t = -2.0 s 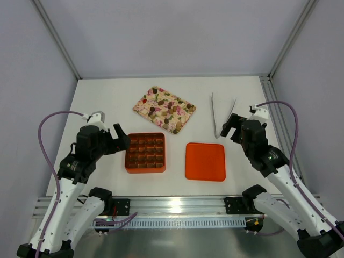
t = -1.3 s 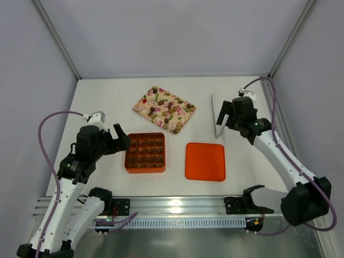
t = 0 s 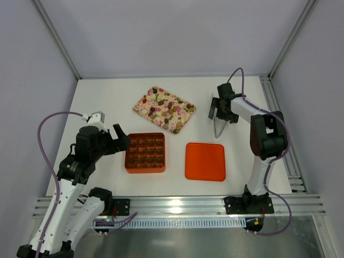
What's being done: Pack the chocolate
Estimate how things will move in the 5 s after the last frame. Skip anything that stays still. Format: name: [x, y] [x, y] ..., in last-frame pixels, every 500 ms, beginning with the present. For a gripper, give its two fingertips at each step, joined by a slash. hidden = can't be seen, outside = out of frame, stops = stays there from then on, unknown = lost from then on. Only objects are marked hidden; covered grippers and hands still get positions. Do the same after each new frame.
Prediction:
metal tongs: [221, 116] [221, 116] [220, 116] [221, 114] [222, 108] [216, 109] [199, 112] [183, 114] [181, 113] [179, 115] [179, 115]
robot's right gripper: [213, 119]/[230, 122] [213, 119]/[229, 122] [215, 119]/[226, 121] [217, 115]/[226, 117] [219, 108]/[229, 110] [218, 110]/[226, 111] [195, 116]/[202, 116] [179, 117]/[185, 116] [177, 118]/[183, 117] [176, 121]/[182, 120] [177, 121]/[181, 120]

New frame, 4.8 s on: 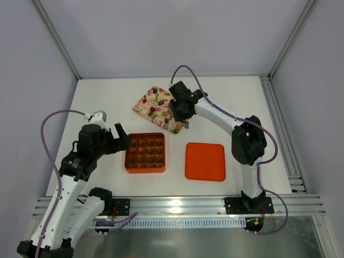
metal tongs: [179, 116] [179, 115] [178, 114] [176, 114] [165, 121] [152, 134] [146, 142] [145, 143] [145, 144] [151, 138] [166, 126]
caramel-brown chocolate: [170, 105] [170, 105] [170, 105] [166, 104] [152, 110] [136, 123] [132, 133] [131, 134] [132, 139] stops
robot's right gripper: [177, 121]/[181, 120] [177, 121]/[181, 120] [177, 120]/[181, 119] [177, 118]/[181, 117] [165, 122]/[169, 121] [149, 137]/[153, 135] [145, 146]/[149, 144] [144, 147]/[148, 145] [143, 148]/[149, 144] [145, 145]/[151, 141] [163, 126]/[170, 124]

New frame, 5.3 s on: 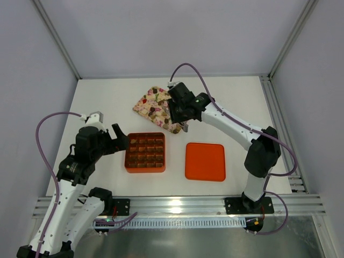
metal tongs: [177, 118] [177, 112] [176, 109] [176, 114] [179, 111] [174, 119] [157, 137] [155, 141] [154, 144] [154, 144] [156, 142]
dark brown chocolate: hidden hidden hidden hidden hidden [164, 107] [143, 125] [141, 130] [141, 135] [141, 137] [142, 141]
robot's right gripper: [173, 120]/[180, 119] [175, 117]/[181, 116] [174, 115]/[180, 114] [176, 117]/[179, 116] [178, 115]/[182, 114] [171, 121]/[175, 120] [156, 140]/[160, 138] [154, 144]/[157, 142] [152, 147]/[156, 145] [152, 148]/[156, 145] [153, 146]/[158, 143]

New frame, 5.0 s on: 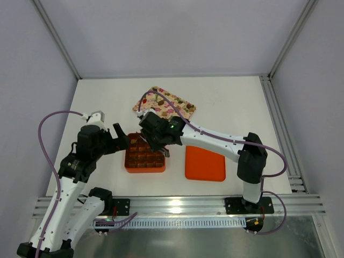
metal tongs: [154, 144] [180, 118] [183, 115] [184, 113] [184, 114] [184, 114] [185, 116] [181, 119] [167, 134] [163, 139] [163, 142]
small brown chocolate: [180, 102] hidden hidden hidden hidden hidden [177, 106] [171, 110] [153, 123] [149, 129] [150, 133]
robot's right gripper: [152, 147]/[157, 144] [175, 118]/[181, 116] [181, 120]/[187, 118] [181, 119]/[187, 117] [181, 120]/[187, 119] [182, 120]/[186, 119] [183, 120]/[187, 119] [180, 122]/[184, 121] [166, 135]/[170, 134] [162, 143]/[166, 141] [161, 146]/[165, 144]

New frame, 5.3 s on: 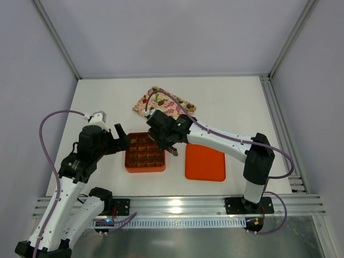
metal tongs: [163, 144] [163, 138] [167, 129] [177, 117] [174, 113] [174, 113] [173, 114] [173, 115] [174, 116] [176, 121] [176, 129]
light brown chocolate: [166, 103] hidden hidden [166, 103] hidden hidden hidden hidden hidden hidden [164, 117]
robot's right gripper: [161, 147]/[165, 144] [160, 147]/[166, 144] [169, 128]/[175, 125] [174, 121]/[181, 119] [172, 120]/[179, 118] [171, 120]/[177, 118] [171, 122]/[177, 120] [171, 122]/[176, 120] [173, 122]/[177, 121] [176, 119]/[180, 118] [174, 131]/[178, 129]

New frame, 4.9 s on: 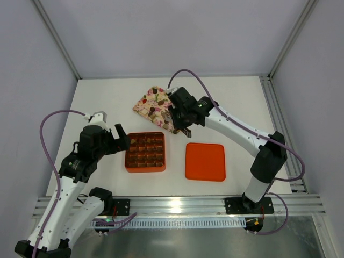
metal tongs: [178, 124] [170, 142] [171, 143] [171, 145] [175, 138] [185, 123] [193, 114] [194, 113] [195, 114] [196, 117] [196, 120]
light brown chocolate: [167, 112] [156, 130] [157, 132] [158, 136] [159, 140] stops
robot's right gripper: [175, 127]/[180, 125] [170, 145]/[174, 143] [170, 146]/[175, 143] [170, 147]/[175, 144] [170, 144]/[176, 141] [186, 123]/[192, 121] [191, 119]/[197, 117] [192, 118]/[199, 116] [194, 119]/[200, 118] [193, 121]/[199, 120] [193, 123]/[198, 122]

